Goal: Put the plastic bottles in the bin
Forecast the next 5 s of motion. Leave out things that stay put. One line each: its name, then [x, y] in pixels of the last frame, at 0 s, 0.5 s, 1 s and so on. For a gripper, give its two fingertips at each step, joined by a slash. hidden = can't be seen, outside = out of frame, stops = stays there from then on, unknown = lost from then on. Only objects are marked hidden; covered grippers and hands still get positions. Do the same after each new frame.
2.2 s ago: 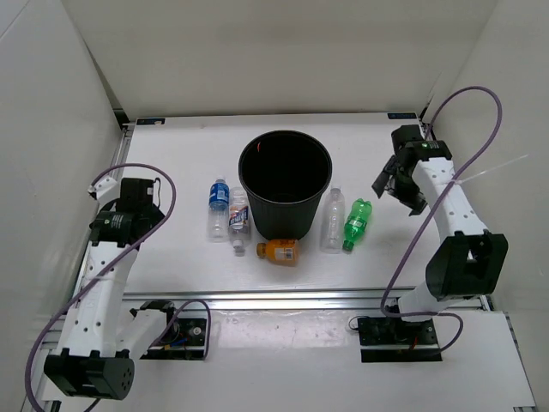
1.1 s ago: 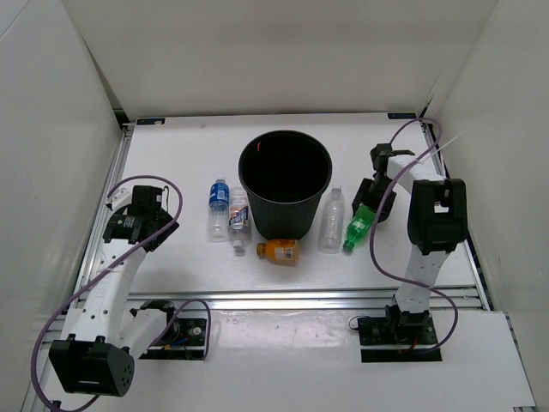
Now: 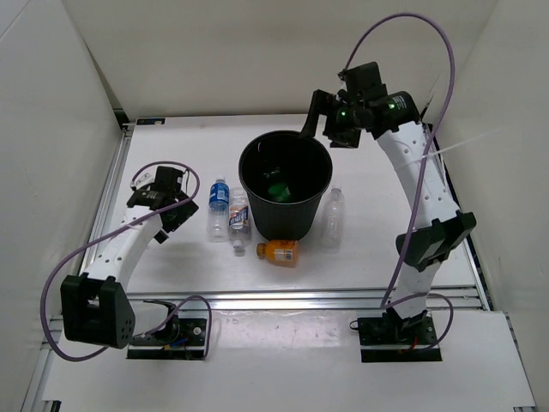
green plastic bottle: [278, 188] [271, 194] [271, 194] [281, 199] [281, 200] [281, 201] [281, 201] hidden hidden hidden hidden
clear unlabelled bottle: [332, 220] [335, 219] [341, 222] [358, 220] [335, 178] [292, 148] [281, 200] [283, 196] [284, 201] stops
bottle with blue label: [219, 209] [219, 209] [219, 209] [219, 209] [219, 209] [219, 209] [218, 209] [212, 204] [204, 129] [256, 143] [294, 165]
robot's left gripper: [167, 235]/[189, 215] [170, 241]/[192, 220] [177, 244]/[199, 224] [177, 243]/[199, 224] [185, 227]/[208, 210] [196, 209]/[219, 194] [203, 217]/[226, 205] [205, 215]/[219, 208] [195, 141]/[209, 128] [265, 133]/[295, 126] [191, 167]/[221, 154]
robot's right gripper: [302, 136]/[331, 144] [352, 183]/[375, 201] [331, 204]/[354, 217] [352, 213]/[368, 222] [378, 96]/[391, 110] [304, 104]/[323, 116] [330, 109]/[349, 122] [338, 113]/[356, 127] [335, 118]/[353, 133] [334, 129]/[351, 144] [335, 137]/[354, 152]

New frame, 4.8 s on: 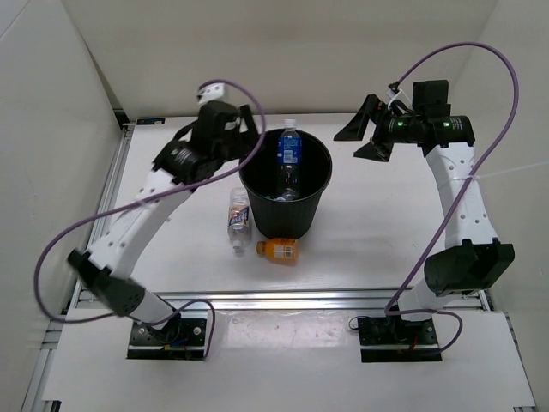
bottle with blue label: [289, 160] [302, 173] [304, 174] [304, 174] [305, 173] [305, 173] [305, 173] [308, 175] [307, 177] [307, 177] [311, 173]
clear bottle with orange and blue label: [238, 220] [238, 220] [238, 220] [236, 221] [218, 185] [223, 117] [270, 160] [268, 178] [270, 181] [270, 181] [272, 177]
robot's left gripper: [227, 146]/[258, 137] [196, 203]/[221, 191] [214, 215]/[237, 204] [227, 215]/[247, 204] [209, 223]/[225, 212] [207, 103]/[225, 88] [255, 145]/[283, 137] [146, 192]/[173, 173] [141, 227]/[166, 206] [152, 250]/[176, 229] [146, 249]/[171, 228]
robot's right gripper: [335, 138]/[354, 153] [336, 135]/[354, 150] [336, 135]/[355, 151] [336, 142]/[354, 158] [336, 143]/[354, 159] [334, 143]/[352, 159] [337, 139]/[356, 155] [261, 194]/[280, 168] [260, 286]/[268, 254] [271, 268]/[280, 240] [280, 259]/[291, 239]

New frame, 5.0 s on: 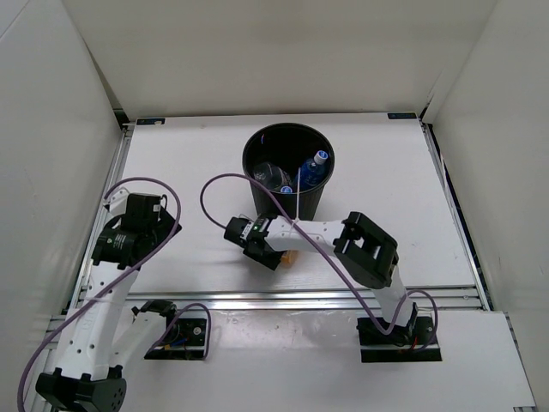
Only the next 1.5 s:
orange bottle: [278, 253] [278, 220] [309, 134] [269, 148]
robot's left gripper: [146, 249]/[171, 228] [126, 252]/[152, 229] [119, 256]/[146, 231] [126, 249]/[152, 226]
robot's right gripper: [280, 259]/[291, 239] [233, 257]/[247, 239] [296, 140]/[321, 139] [298, 153]/[331, 156]

